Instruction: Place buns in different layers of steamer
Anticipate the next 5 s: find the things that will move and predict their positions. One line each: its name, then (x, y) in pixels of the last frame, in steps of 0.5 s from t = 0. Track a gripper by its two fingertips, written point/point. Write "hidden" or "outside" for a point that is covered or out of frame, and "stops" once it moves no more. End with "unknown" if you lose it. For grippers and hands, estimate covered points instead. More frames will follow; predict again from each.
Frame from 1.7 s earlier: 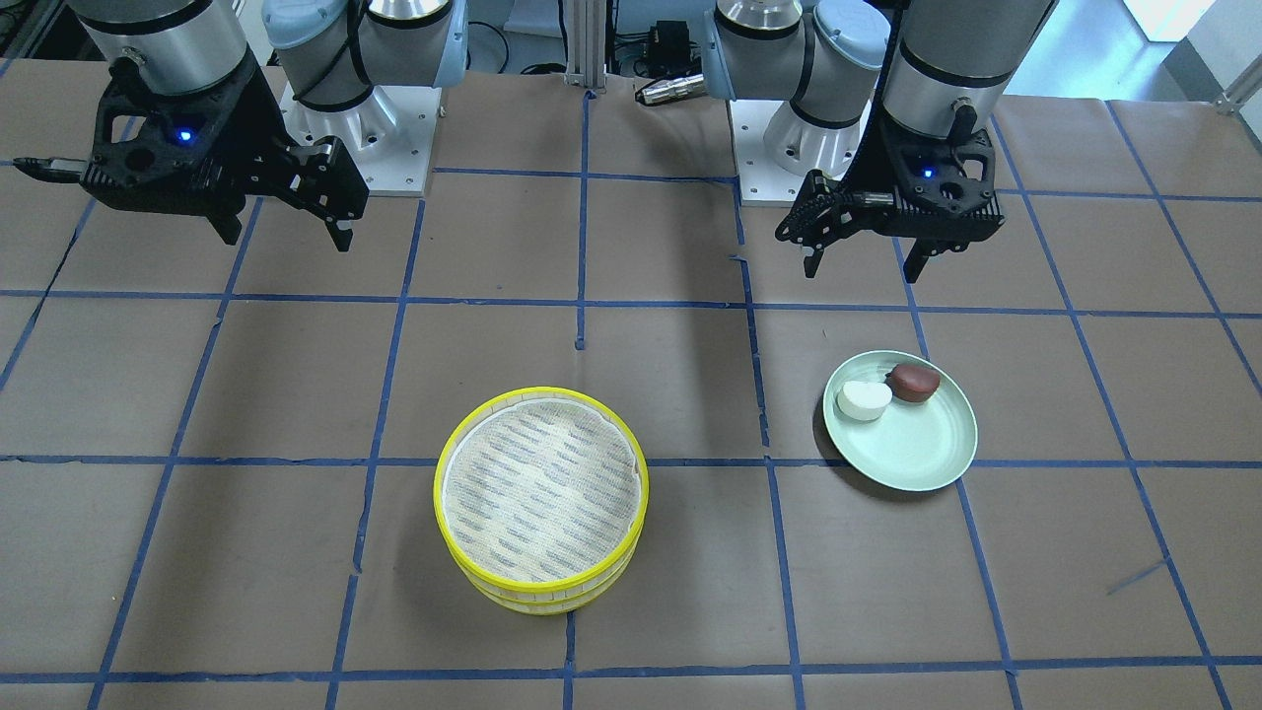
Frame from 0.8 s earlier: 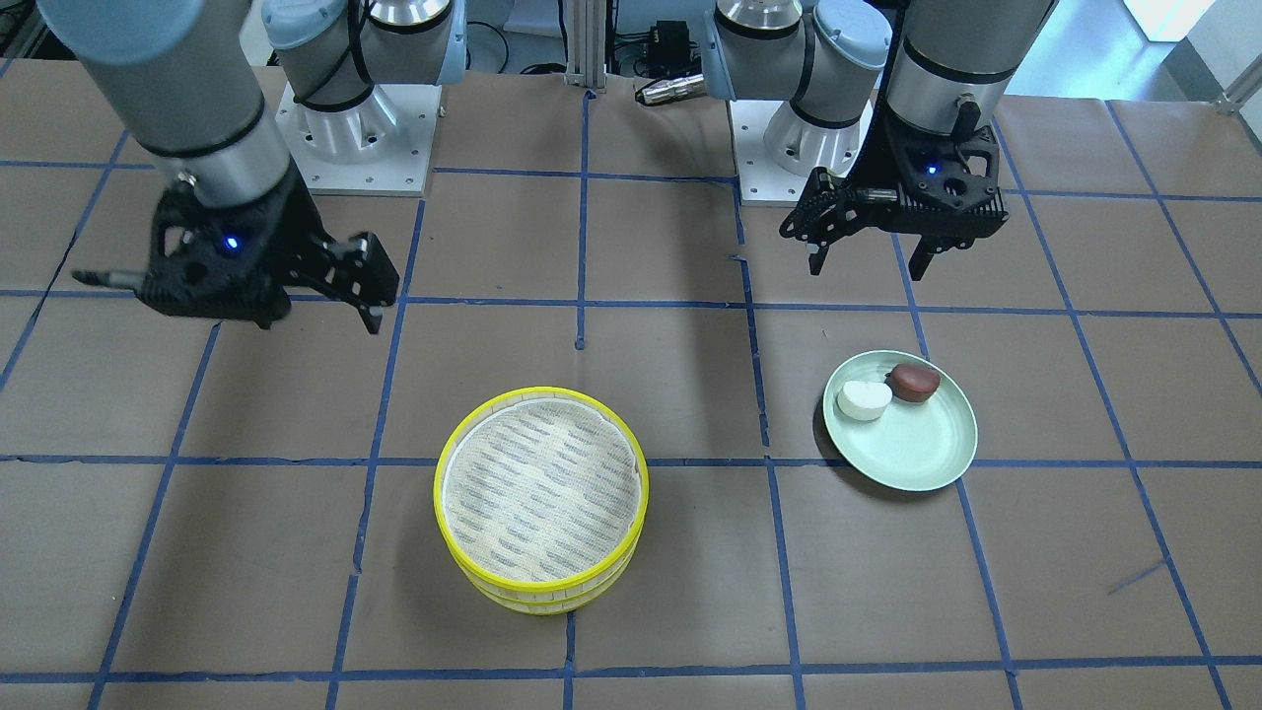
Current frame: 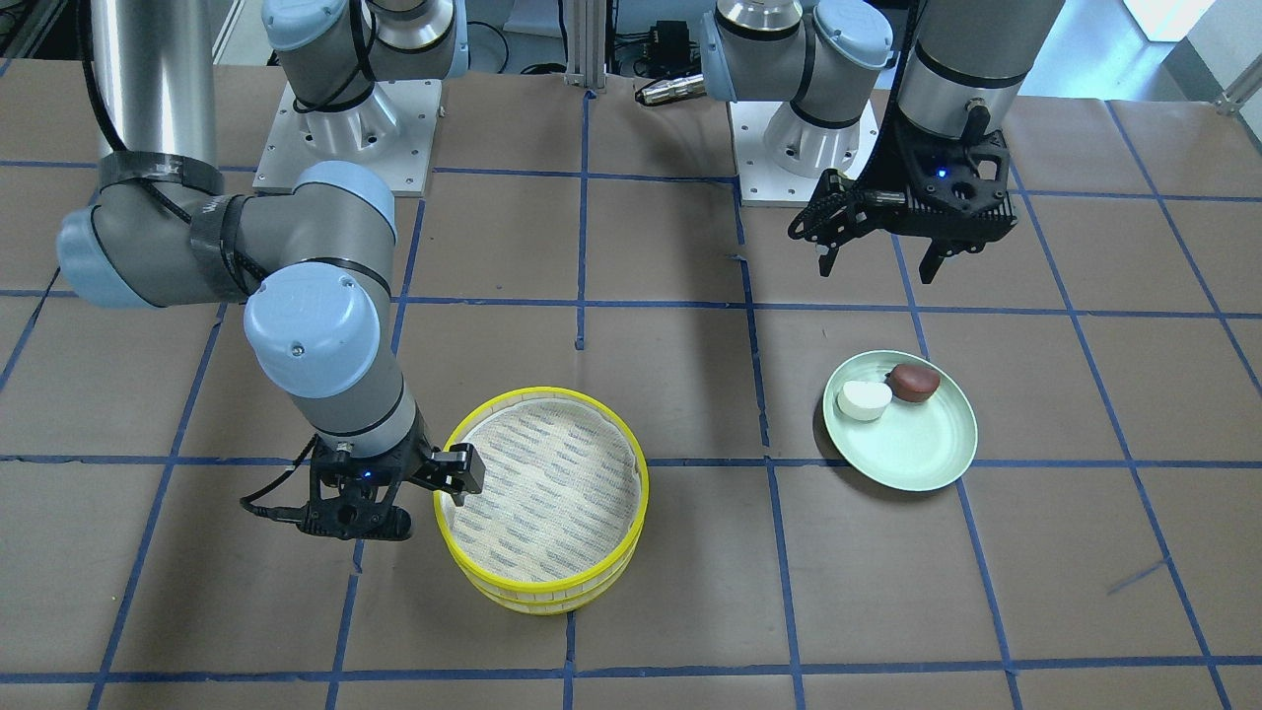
yellow-rimmed steamer layer: (540, 493) (500, 486) (459, 479) (417, 474) (372, 477) (327, 480) (312, 481) (312, 481) (316, 482) (351, 485) (386, 489)
white bun: (862, 398) (862, 398) (862, 398) (862, 398) (862, 398) (862, 398) (804, 428) (717, 473) (639, 515) (624, 530) (609, 544)
robot's left gripper: (916, 280)/(825, 274) (924, 289)/(834, 282) (955, 374)/(876, 369) (928, 409)/(858, 405) (899, 395)/(844, 393) (872, 394)/(860, 394) (910, 412)/(905, 412) (789, 432)/(783, 432) (633, 505)/(629, 505) (603, 513)/(577, 514) (685, 482)/(603, 474)
robot's right gripper: (457, 494)/(376, 489) (450, 499)/(412, 497) (413, 485)/(404, 485) (291, 474)/(281, 474) (208, 488)/(198, 489) (205, 488)/(196, 489) (206, 489)/(197, 490) (205, 488)/(196, 489) (207, 488)/(197, 489) (205, 488)/(196, 489) (268, 478)/(259, 477)

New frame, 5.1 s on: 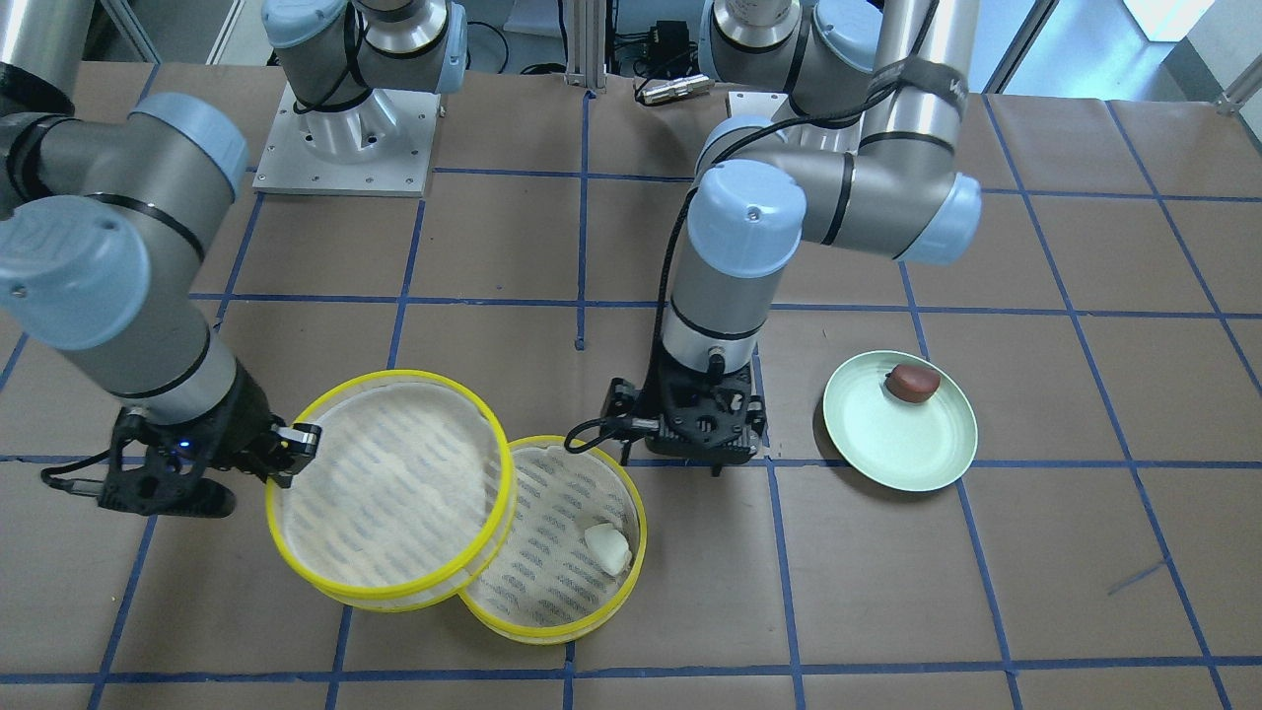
yellow-rimmed steamer layer: (390, 489) (447, 497) (503, 505) (548, 511) stops
brown bun: (911, 381) (911, 381) (911, 381) (910, 381) (907, 382) (904, 382) (863, 398) (802, 422) (741, 446) (619, 503) (580, 521)
robot's left gripper: (709, 472)/(627, 463) (910, 410)/(828, 394) (995, 384)/(923, 369) (978, 391)/(913, 378) (949, 394)/(886, 385) (924, 385)/(875, 377) (909, 390)/(899, 389) (899, 413)/(889, 413) (768, 438)/(759, 437) (617, 515)/(609, 515) (576, 526)/(565, 526)
robot's right gripper: (286, 476)/(278, 476) (416, 477)/(408, 475) (449, 486)/(441, 485) (446, 489)/(438, 488) (441, 491)/(433, 489) (443, 493)/(435, 492) (444, 492)/(432, 489) (436, 502)/(366, 493) (307, 448)/(209, 442) (301, 343)/(201, 344) (343, 296)/(241, 299)

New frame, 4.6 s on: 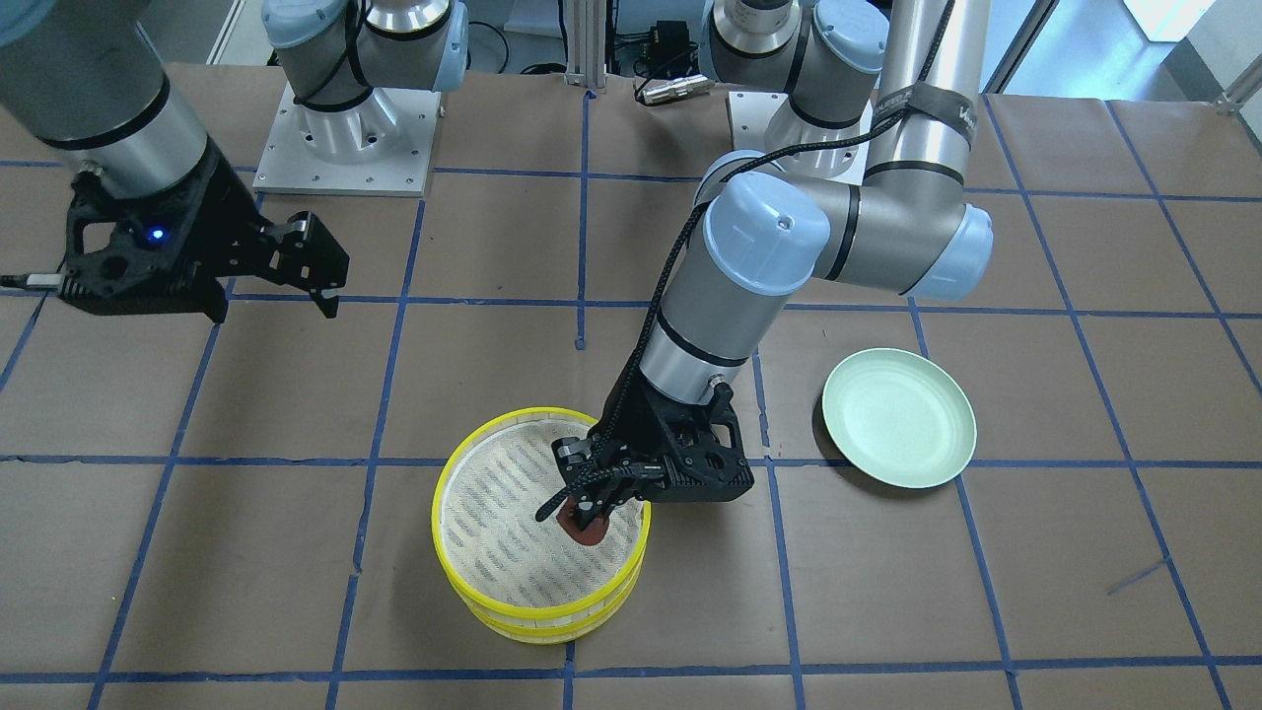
robot's left gripper: (593, 523)/(584, 523) (586, 523)/(557, 525) (625, 512)/(540, 502) (631, 508)/(544, 492) (633, 508)/(546, 491) (740, 484)/(652, 461) (858, 461)/(767, 435) (905, 463)/(812, 436) (919, 453)/(826, 425) stops
robot's right gripper: (327, 313)/(226, 316) (343, 296)/(241, 299) (343, 291)/(241, 294) (343, 288)/(241, 291) (344, 288)/(242, 291) (344, 290)/(243, 293) (343, 291)/(242, 293) (346, 293)/(247, 295) (344, 293)/(244, 296) (334, 314)/(230, 316) (337, 316)/(234, 318)

